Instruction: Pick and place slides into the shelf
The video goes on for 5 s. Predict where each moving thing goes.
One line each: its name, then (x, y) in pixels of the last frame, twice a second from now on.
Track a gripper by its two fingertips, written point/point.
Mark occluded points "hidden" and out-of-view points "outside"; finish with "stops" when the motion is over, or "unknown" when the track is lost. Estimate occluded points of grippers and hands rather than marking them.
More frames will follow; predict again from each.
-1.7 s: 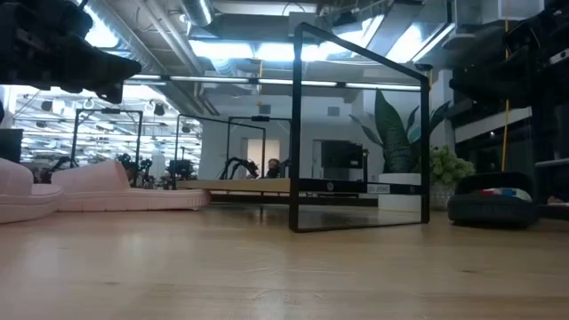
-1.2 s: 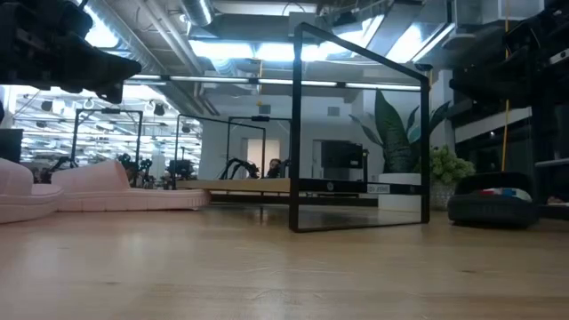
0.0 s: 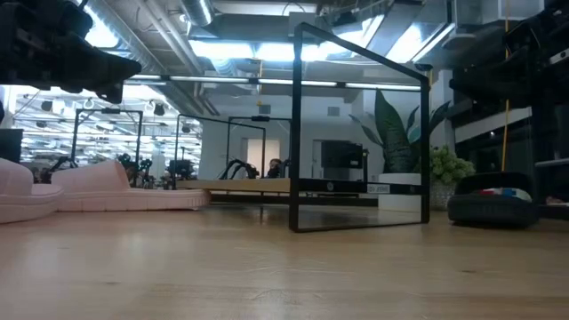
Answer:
robot's left gripper: (139, 69)/(139, 69) (139, 69)/(139, 69) (139, 69)/(139, 69) (139, 69)/(139, 69) (139, 69)/(139, 69) (139, 69)/(139, 69) (139, 69)/(139, 69) (139, 69)/(139, 69) (139, 67)/(139, 67) (142, 71)/(142, 71) (165, 81)/(165, 81)
robot's right gripper: (454, 88)/(450, 91) (454, 87)/(450, 91) (454, 87)/(450, 91) (454, 87)/(450, 91) (454, 87)/(450, 91) (454, 86)/(449, 89) (454, 86)/(449, 90) (454, 86)/(449, 90) (454, 82)/(449, 86) (454, 66)/(449, 70) (442, 72)/(442, 72)

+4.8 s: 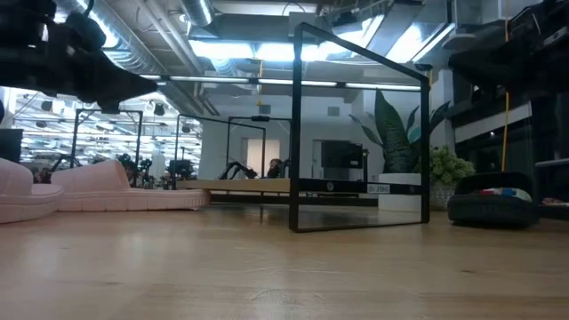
robot's left gripper: (157, 89)/(157, 89) (173, 53)/(173, 53) (149, 53)/(149, 53) (161, 87)/(161, 87) (138, 80)/(138, 80) (85, 123)/(85, 123) (81, 121)/(81, 121) (84, 122)/(84, 122) (84, 122)/(84, 122) (85, 125)/(85, 125) (75, 146)/(77, 144)
robot's right gripper: (449, 67)/(448, 69) (437, 41)/(436, 41) (425, 37)/(425, 37) (416, 40)/(416, 41) (395, 59)/(394, 60) (384, 46)/(384, 46) stops

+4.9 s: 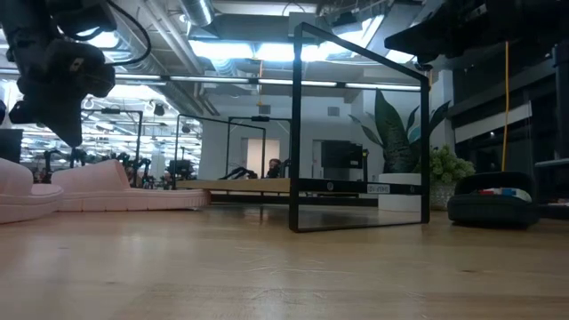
robot's left gripper: (75, 145)/(76, 145) (72, 149)/(82, 141) (76, 150)/(85, 142) (76, 153)/(82, 146) (96, 151)/(98, 144) (91, 152)/(99, 144) (107, 145)/(111, 136) (127, 142)/(129, 134) (132, 134)/(133, 125) (104, 128)/(113, 117) (95, 129)/(106, 118)

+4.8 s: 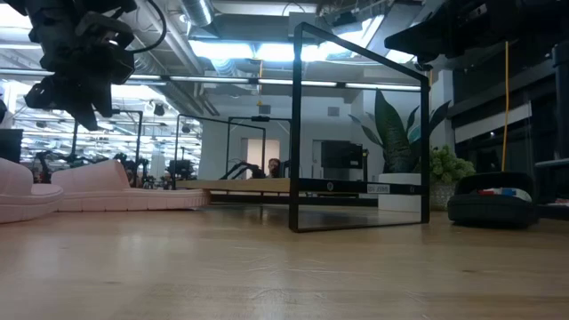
pink slide sandal: (123, 191) (123, 191) (123, 191) (123, 191) (123, 191) (123, 191) (129, 191) (133, 191) (140, 191) stops
robot's left gripper: (95, 129)/(107, 118) (89, 131)/(104, 120) (44, 158)/(66, 152) (41, 172)/(64, 170) (45, 179)/(66, 178) (52, 206)/(72, 202) (74, 196)/(91, 190) (81, 194)/(96, 188) (92, 197)/(107, 189) (99, 196)/(111, 187) (107, 190)/(108, 189)

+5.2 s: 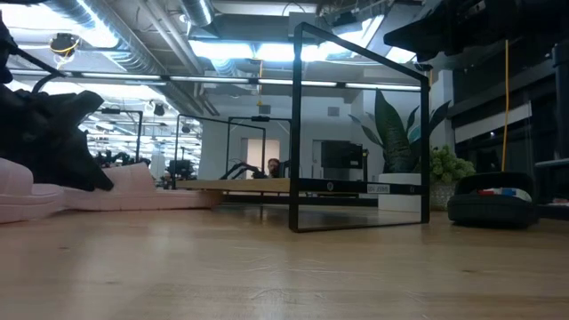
pink slide sandal: (137, 191) (119, 185) (86, 157) (79, 122) (108, 98) (138, 74) (164, 86) (204, 115) (222, 120) (226, 129) (222, 140)
robot's left gripper: (106, 191)/(106, 191) (85, 183)/(86, 183) (58, 136)/(58, 136) (69, 87)/(69, 87) (92, 59)/(92, 59) (125, 49)/(126, 49) (156, 70)/(156, 70) (194, 105)/(194, 105) (213, 114)/(213, 114) (215, 122)/(215, 122) (213, 134)/(213, 134)

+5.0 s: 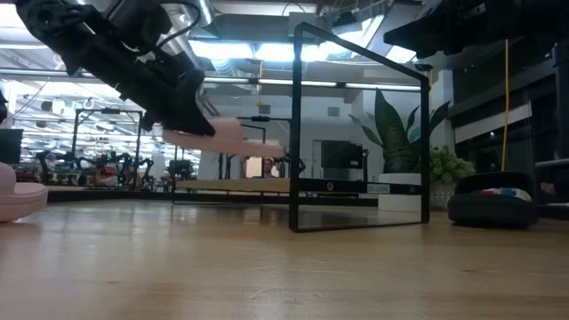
pink slide sandal: (222, 140) (230, 156) (233, 162) (230, 165) (229, 165) (229, 166) (228, 167) (228, 164) (221, 164) stops
robot's left gripper: (213, 134)/(213, 134) (221, 152)/(221, 152) (223, 158)/(223, 158) (217, 163)/(217, 163) (215, 163)/(215, 163) (212, 165)/(215, 165) (212, 165)/(215, 165) (212, 160)/(215, 160) (203, 159)/(206, 159) stops

